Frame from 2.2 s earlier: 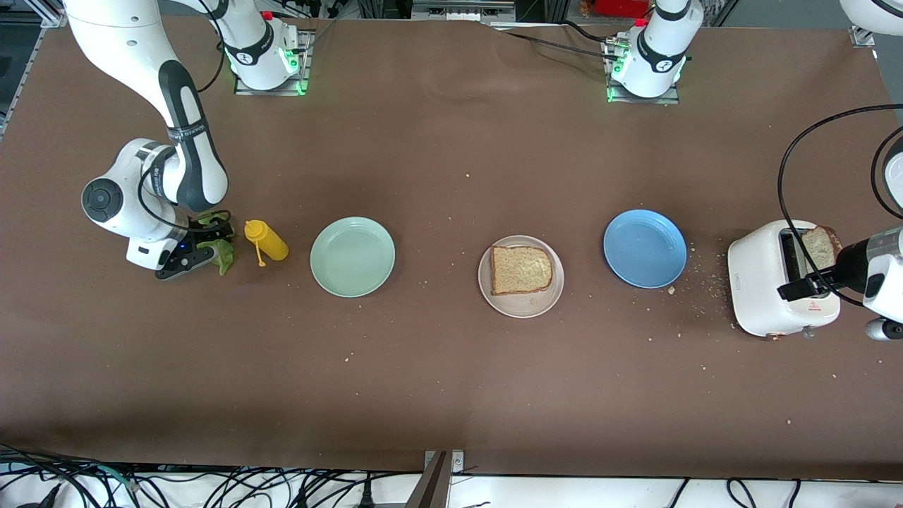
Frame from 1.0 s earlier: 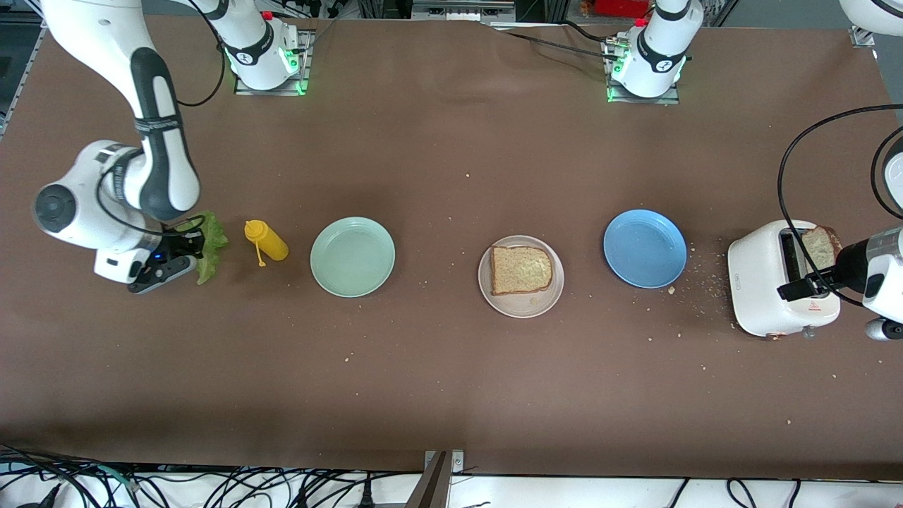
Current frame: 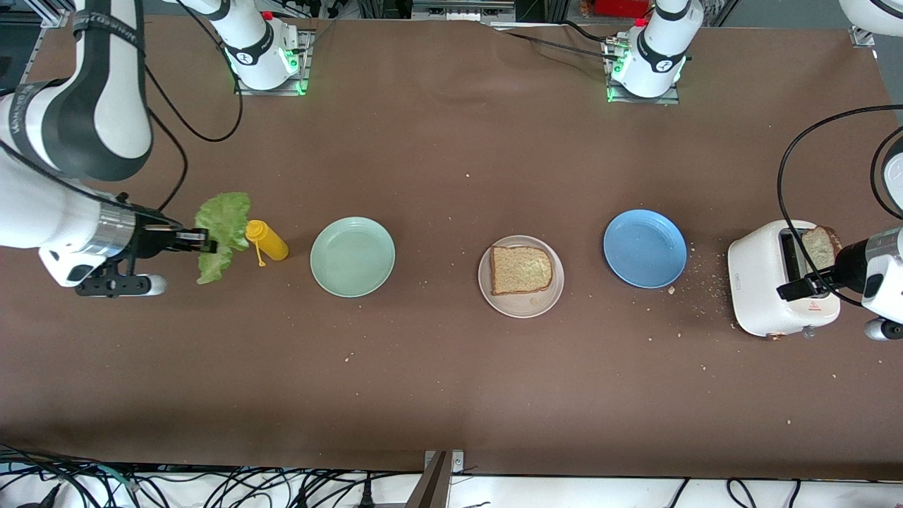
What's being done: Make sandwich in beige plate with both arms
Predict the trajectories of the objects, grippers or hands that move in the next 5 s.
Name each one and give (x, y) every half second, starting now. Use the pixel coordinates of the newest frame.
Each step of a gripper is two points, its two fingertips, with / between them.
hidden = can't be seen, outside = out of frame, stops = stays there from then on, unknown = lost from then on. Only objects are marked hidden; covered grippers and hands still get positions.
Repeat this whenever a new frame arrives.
green lettuce leaf: (223, 233) (332, 238) (432, 258) (497, 270) (515, 270) stops
robot's left gripper: (780, 293)/(826, 277) (780, 293)/(826, 277) (780, 292)/(826, 277) (780, 292)/(826, 277) (780, 292)/(826, 277) (780, 292)/(826, 277) (779, 291)/(825, 275) (779, 287)/(824, 271) (798, 275)/(844, 259) (820, 261)/(865, 250) (814, 250)/(857, 240)
robot's right gripper: (212, 247)/(215, 247) (316, 249)/(318, 250) (420, 267)/(421, 268) (485, 273)/(486, 274) (501, 275)/(502, 276) (504, 273)/(505, 274) (504, 261)/(505, 263) (502, 255)/(506, 265) (488, 245)/(500, 273) (445, 242)/(467, 274) (358, 249)/(396, 269)

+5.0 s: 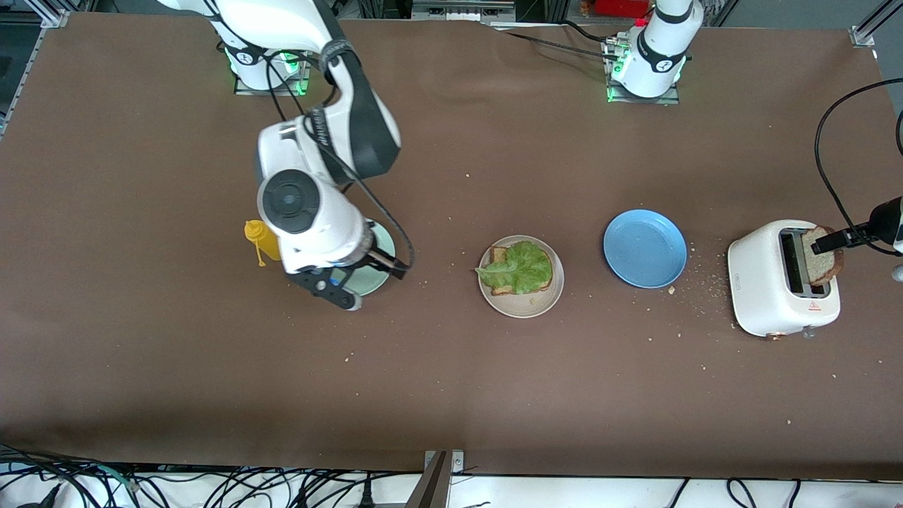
slice of brown bread: (823, 255) (823, 255) (823, 255) (827, 251) (767, 250) (688, 251) (609, 252) (548, 254) (521, 254) stops
robot's left gripper: (814, 250)/(857, 240) (818, 247)/(861, 239) (815, 244)/(843, 239) (824, 232)/(830, 232) (850, 223)/(854, 223) (792, 212)/(795, 212) (639, 237)/(640, 238) (566, 239)/(567, 239) (538, 242)/(539, 242) stops
robot's right gripper: (358, 249)/(396, 269) (260, 244)/(308, 252) (199, 243)/(251, 250) (183, 249)/(233, 258) (166, 247)/(216, 251) (128, 248)/(180, 248) (111, 248)/(162, 250) (109, 239)/(160, 242) stops

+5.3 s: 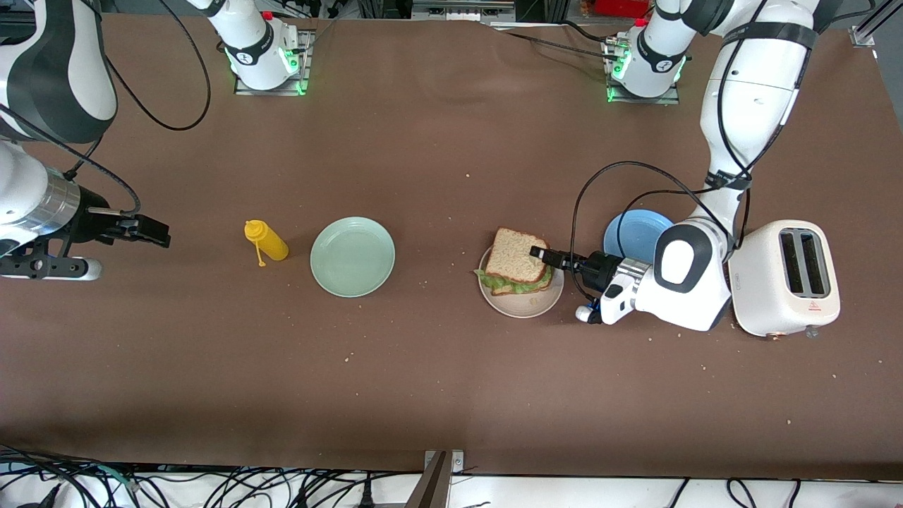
robot's left gripper: (530, 249)/(539, 250) (540, 259)/(561, 262) (560, 268)/(583, 271) (634, 281)/(662, 286) (716, 265)/(759, 270) (736, 252)/(784, 256) (767, 230)/(822, 234) (761, 195)/(818, 201) (781, 181)/(842, 185) (778, 163)/(840, 169) (766, 170)/(825, 177)

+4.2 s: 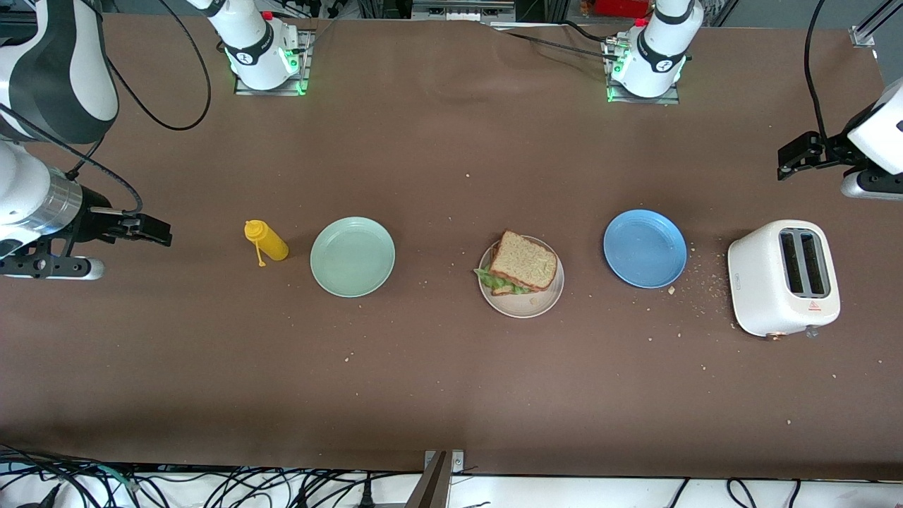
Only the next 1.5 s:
robot's left gripper: (780, 174)/(842, 179) (774, 167)/(835, 173) (761, 173)/(819, 181) (763, 178)/(821, 186)

